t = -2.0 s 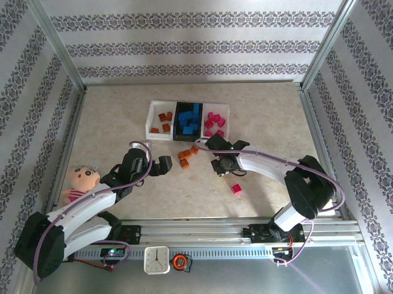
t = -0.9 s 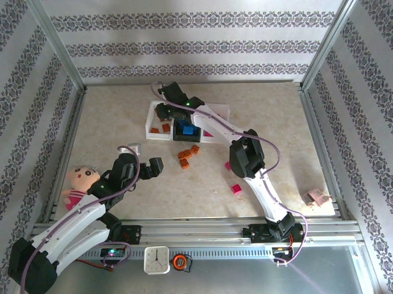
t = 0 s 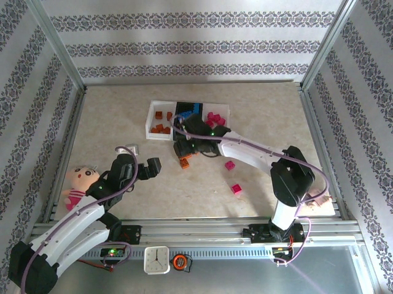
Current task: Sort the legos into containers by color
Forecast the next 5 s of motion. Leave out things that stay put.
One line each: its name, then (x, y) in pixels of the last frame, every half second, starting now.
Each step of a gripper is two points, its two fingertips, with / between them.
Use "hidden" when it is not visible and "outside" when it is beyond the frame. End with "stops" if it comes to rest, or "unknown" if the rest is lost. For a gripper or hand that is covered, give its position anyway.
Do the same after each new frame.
orange lego brick: (184, 164) hidden hidden hidden hidden hidden (161, 121) stops
robot's left gripper: (137, 163)/(157, 161) (135, 162)/(155, 159) (135, 162)/(155, 159) (135, 163)/(155, 160) (135, 164)/(156, 161) (139, 167)/(159, 164) (167, 159)/(183, 161) (176, 156)/(187, 157) (179, 157)/(185, 157) (160, 139)/(166, 138) (150, 115)/(161, 112)
robot's right gripper: (179, 148)/(193, 143) (179, 167)/(192, 161) (182, 164)/(188, 161) (181, 156)/(186, 154) (157, 117)/(162, 115) (152, 111)/(164, 109) (184, 123)/(197, 121) (202, 134)/(216, 132) (204, 133)/(218, 132) (207, 134)/(221, 133) (210, 139)/(224, 139)

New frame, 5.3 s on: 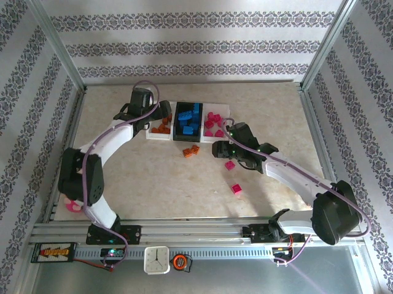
pink lego brick: (230, 165) hidden hidden hidden hidden (217, 127) (216, 126) (216, 126) hidden (217, 127) (217, 127)
robot's left gripper: (150, 111)/(167, 107) (154, 143)/(172, 139) (151, 162)/(168, 157) (150, 163)/(167, 158) (148, 161)/(165, 156) (146, 165)/(162, 160) (146, 167)/(163, 162) (147, 167)/(164, 162) (148, 165)/(165, 160) (152, 163)/(168, 158) (176, 153)/(189, 154)
robot's right gripper: (216, 148)/(231, 148) (223, 167)/(237, 167) (224, 164)/(230, 164) (208, 128)/(214, 127) (210, 119)/(222, 119) (219, 145)/(234, 145) (225, 185)/(240, 184) (225, 188)/(231, 187) (211, 132)/(216, 132) (207, 116)/(218, 116) (211, 121)/(226, 121)

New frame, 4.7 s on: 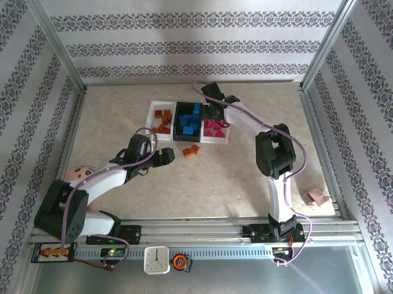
orange lego brick: (187, 153) hidden hidden hidden hidden hidden (157, 120) (157, 120) (157, 120) hidden hidden
robot's left gripper: (158, 158)/(173, 155) (180, 152)/(193, 155) (181, 152)/(190, 155) (175, 151)/(182, 153) (156, 118)/(162, 118) (154, 117)/(169, 116) (184, 151)/(201, 156) (193, 147)/(203, 151) (191, 149)/(198, 151) (157, 118)/(164, 117) (154, 117)/(171, 115)
robot's right gripper: (206, 115)/(219, 115) (215, 123)/(229, 124) (218, 125)/(232, 127) (220, 125)/(234, 127) (224, 135)/(238, 137) (225, 135)/(239, 137) (228, 138)/(242, 140) (230, 136)/(245, 139) (231, 135)/(246, 139) (232, 136)/(247, 139) (234, 133)/(249, 137)

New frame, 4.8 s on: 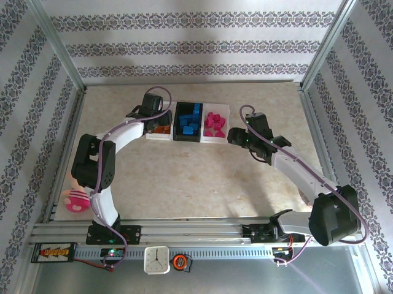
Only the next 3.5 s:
robot's left gripper: (155, 118)/(167, 117) (146, 120)/(166, 117) (129, 136)/(150, 134) (113, 141)/(134, 140) (117, 139)/(138, 139) (115, 136)/(136, 135) (118, 135)/(139, 136) (118, 136)/(139, 136)
robot's right gripper: (232, 135)/(247, 138) (233, 133)/(253, 138) (241, 131)/(262, 137) (248, 125)/(270, 131) (254, 126)/(278, 127) (256, 136)/(277, 137) (255, 132)/(276, 133) (255, 132)/(276, 133)

